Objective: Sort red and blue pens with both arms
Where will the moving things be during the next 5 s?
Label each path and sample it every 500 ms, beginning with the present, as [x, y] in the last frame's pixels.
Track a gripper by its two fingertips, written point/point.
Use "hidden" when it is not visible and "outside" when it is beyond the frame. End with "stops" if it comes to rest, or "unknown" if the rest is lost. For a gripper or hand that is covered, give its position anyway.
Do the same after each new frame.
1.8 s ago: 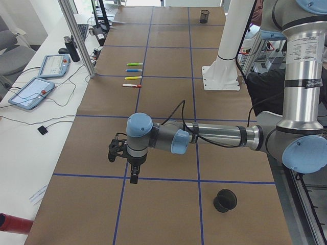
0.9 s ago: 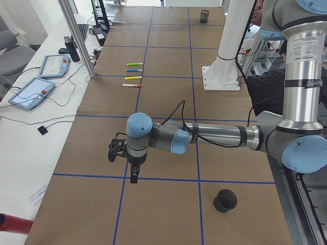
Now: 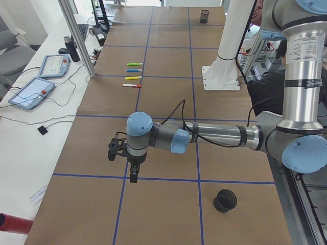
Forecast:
robot's left gripper: [133, 180]/[136, 161] [131, 166]/[136, 148] [131, 150]/[137, 134] [122, 128]/[128, 114] [118, 115]/[124, 103] [123, 100]/[128, 90] [131, 87]/[134, 79] [134, 86]/[136, 78] [135, 88]/[137, 81] [137, 88]/[138, 82] [137, 88]/[138, 84]
robot's right gripper: [162, 6]/[164, 2] [160, 6]/[161, 3] [158, 9]/[158, 6] [152, 15]/[151, 12] [151, 18]/[150, 15] [149, 23]/[148, 19] [143, 32]/[144, 28] [143, 37]/[144, 32] stops

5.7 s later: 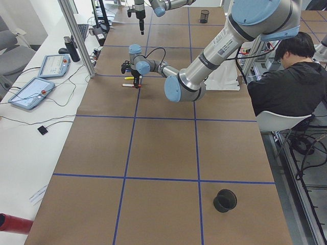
white marker with red cap: [131, 86] [127, 85] [122, 83] [118, 83] [116, 85] [120, 88] [124, 91] [128, 93] [129, 94] [130, 94] [132, 94]
robot's left gripper: [137, 89]/[138, 85] [137, 86]/[137, 85] [130, 81]/[130, 79] [123, 87]/[123, 85] [123, 88]/[123, 86] [126, 92]/[126, 90] [133, 94]/[133, 92] [135, 95]/[135, 93] [136, 96]/[136, 94] stops
robot's right gripper: [143, 37]/[144, 33] [143, 37]/[144, 33] [143, 37]/[143, 33] [140, 48]/[141, 43] [134, 63]/[136, 57] [134, 70]/[136, 64] [135, 72]/[137, 66] [138, 73]/[139, 68] [138, 74]/[139, 70] [139, 73]/[139, 72] [137, 70]/[137, 69]

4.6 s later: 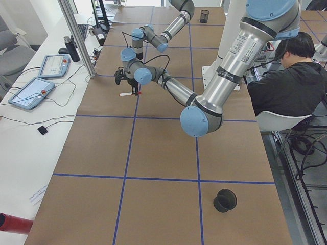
white marker with red cap: [130, 94] [132, 94] [134, 109] [136, 126] [154, 150] [172, 174] [192, 190] [213, 189] [231, 187] hidden hidden
blue marker: hidden hidden hidden [140, 28] [148, 22] [156, 15] [162, 10] [165, 11] stops
robot's left gripper: [137, 96]/[137, 94] [139, 96]/[139, 94] [143, 104]/[143, 102] [144, 126]/[144, 124] [149, 152]/[150, 149] [176, 182]/[176, 179] [205, 195]/[204, 191] [230, 190]/[227, 187] [241, 182]/[238, 179] [243, 178]/[240, 175] [240, 178]/[236, 176]
robot's right gripper: [139, 73]/[139, 72] [137, 67]/[137, 66] [143, 51]/[143, 50] [146, 33]/[145, 32] [152, 19]/[151, 18] [161, 14]/[161, 13] [170, 13]/[169, 12] stops

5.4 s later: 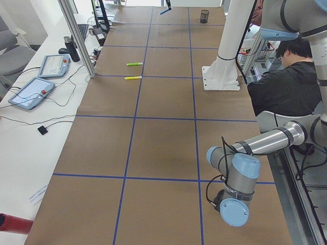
blue marker: [166, 11] [165, 11] [166, 11] [170, 8] [181, 5] [191, 4] [202, 3] [209, 3] [210, 5] [208, 9] [206, 14]
robot's left gripper: [239, 180]/[236, 178] [240, 182]/[233, 178] [235, 186]/[217, 175] [210, 186]/[195, 171] [181, 176]/[170, 158] [157, 157]/[147, 138] [153, 154]/[143, 134] [154, 151]/[144, 132] [156, 150]/[147, 131] [158, 150]/[149, 131] [160, 150]/[151, 130]
robot's right gripper: [171, 14]/[171, 13] [171, 14]/[170, 14] [172, 13]/[172, 12] [177, 10]/[177, 10] [186, 8]/[186, 7] [198, 6]/[199, 5] [208, 3]/[208, 2] [214, 4]/[214, 4] [213, 6]/[214, 6] [209, 6]/[210, 5] [200, 5]/[203, 3]

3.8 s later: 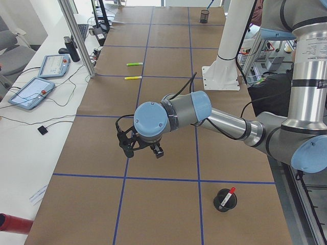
blue marker: [211, 4] [209, 8] [207, 12] [205, 16] stops
robot's left gripper: [156, 151]/[146, 131] [158, 151]/[148, 132] [160, 149]/[151, 130] [159, 151]/[150, 131] [153, 154]/[147, 134] [142, 165]/[139, 143] [133, 178]/[135, 159] [131, 167]/[135, 150] [137, 164]/[138, 146] [141, 166]/[142, 149] [141, 167]/[142, 149]
robot's right gripper: [214, 6]/[215, 5] [211, 6]/[212, 6] [205, 5]/[208, 4] [191, 3]/[193, 1] [175, 3]/[176, 0] [162, 5]/[162, 2] [157, 6]/[158, 3] [154, 9]/[155, 6] [157, 9]/[159, 5] [161, 10]/[163, 6] [164, 11]/[165, 7]

